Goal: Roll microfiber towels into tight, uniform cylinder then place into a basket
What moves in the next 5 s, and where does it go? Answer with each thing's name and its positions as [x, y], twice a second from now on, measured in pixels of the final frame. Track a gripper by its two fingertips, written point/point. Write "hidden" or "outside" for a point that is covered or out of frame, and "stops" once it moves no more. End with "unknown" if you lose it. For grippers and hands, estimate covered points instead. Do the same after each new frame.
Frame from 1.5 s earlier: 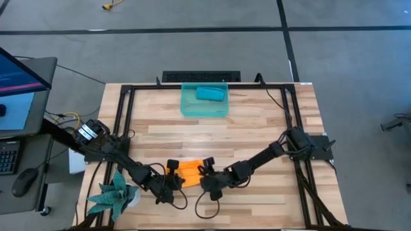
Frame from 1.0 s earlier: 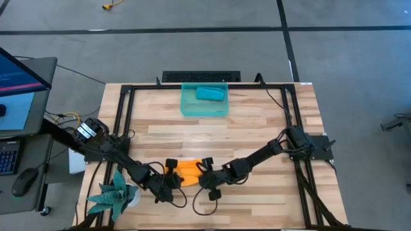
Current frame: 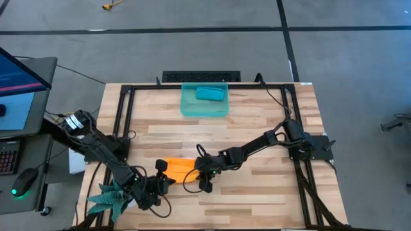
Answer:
orange microfiber towel: [183, 171] [183, 170] [183, 170] [183, 170] [183, 170] [182, 170] [183, 170] [186, 172] [190, 176] stops
robot's left gripper: [175, 181]/[175, 181] [172, 186]/[172, 186] [170, 175]/[170, 175] [170, 174]/[169, 175] [170, 176]/[169, 185] [168, 174]/[167, 183] [169, 173]/[169, 181] [169, 177]/[169, 178] [169, 181]/[169, 182] [170, 174]/[171, 175] [172, 174]/[173, 174]
robot's right gripper: [197, 180]/[197, 179] [196, 182]/[196, 181] [196, 180]/[196, 179] [196, 179]/[196, 179] [196, 179]/[196, 178] [196, 179]/[196, 178] [196, 179]/[196, 178] [199, 186]/[199, 185] [202, 196]/[202, 196] [204, 199]/[204, 198] [203, 200]/[204, 196]

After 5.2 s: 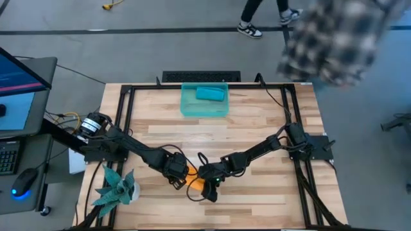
robot's left gripper: [172, 174]/[173, 174] [171, 172]/[171, 173] [171, 172]/[171, 173] [171, 172]/[172, 173] [170, 172]/[172, 177] [167, 165]/[168, 170] [178, 181]/[178, 186] [180, 170]/[180, 175] [177, 168]/[179, 172] [179, 172]/[182, 176] [181, 174]/[183, 178]
robot's right gripper: [203, 199]/[204, 193] [202, 190]/[202, 184] [197, 184]/[197, 179] [202, 185]/[202, 182] [203, 184]/[203, 182] [203, 184]/[203, 182] [203, 185]/[203, 182] [203, 185]/[203, 182] [204, 186]/[204, 184] [208, 185]/[208, 183] [213, 184]/[213, 181]

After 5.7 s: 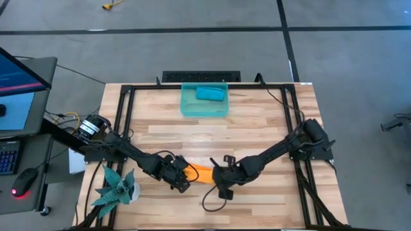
robot's right gripper: [219, 181]/[219, 179] [232, 156]/[233, 153] [236, 147]/[237, 145] [246, 142]/[248, 140] [256, 142]/[257, 140] [239, 151]/[241, 149] [222, 159]/[224, 156] [206, 172]/[207, 163] [205, 179]/[206, 171] [207, 180]/[208, 175] [210, 175]/[210, 174]

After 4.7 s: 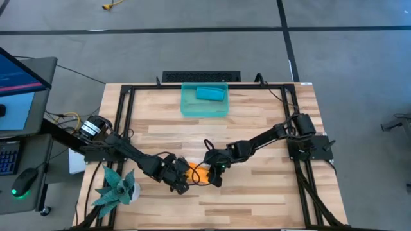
orange microfiber towel: [196, 173] [195, 171] [194, 171] [194, 171] [195, 171] [195, 173] [195, 170] [197, 146] [203, 109] [206, 99] [206, 103]
robot's left gripper: [185, 172]/[187, 176] [179, 161]/[180, 166] [181, 156]/[182, 161] [185, 161]/[184, 168] [185, 162]/[186, 170] [185, 168]/[185, 175] [185, 173]/[185, 174] [188, 150]/[188, 150] [191, 107]/[191, 108] [196, 98]/[196, 99] [195, 101]/[195, 102]
robot's right gripper: [209, 177]/[209, 175] [210, 175]/[210, 174] [210, 175]/[210, 174] [210, 175]/[210, 174] [210, 175]/[210, 174] [210, 175]/[210, 174] [211, 172]/[211, 171] [210, 148]/[210, 148] [213, 109]/[214, 109] [216, 101]/[217, 100] [217, 104]/[217, 103]

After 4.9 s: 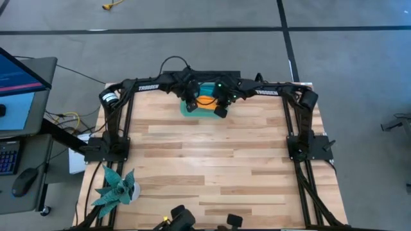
robot's left gripper: [195, 101]/[196, 102] [193, 102]/[194, 103] [192, 97]/[194, 103] [192, 94]/[194, 100] [189, 100]/[190, 106] [176, 123]/[176, 130] [161, 136]/[159, 144] [161, 137]/[159, 144] [161, 135]/[160, 140] [161, 137]/[161, 137] [161, 134]/[161, 135]
robot's right gripper: [217, 104]/[217, 103] [216, 105]/[216, 104] [217, 107]/[219, 103] [219, 107]/[221, 99] [224, 114]/[225, 105] [236, 137]/[236, 127] [242, 151]/[240, 140] [249, 155]/[247, 145] [251, 147]/[252, 138] [251, 140]/[252, 130] [253, 131]/[255, 122]

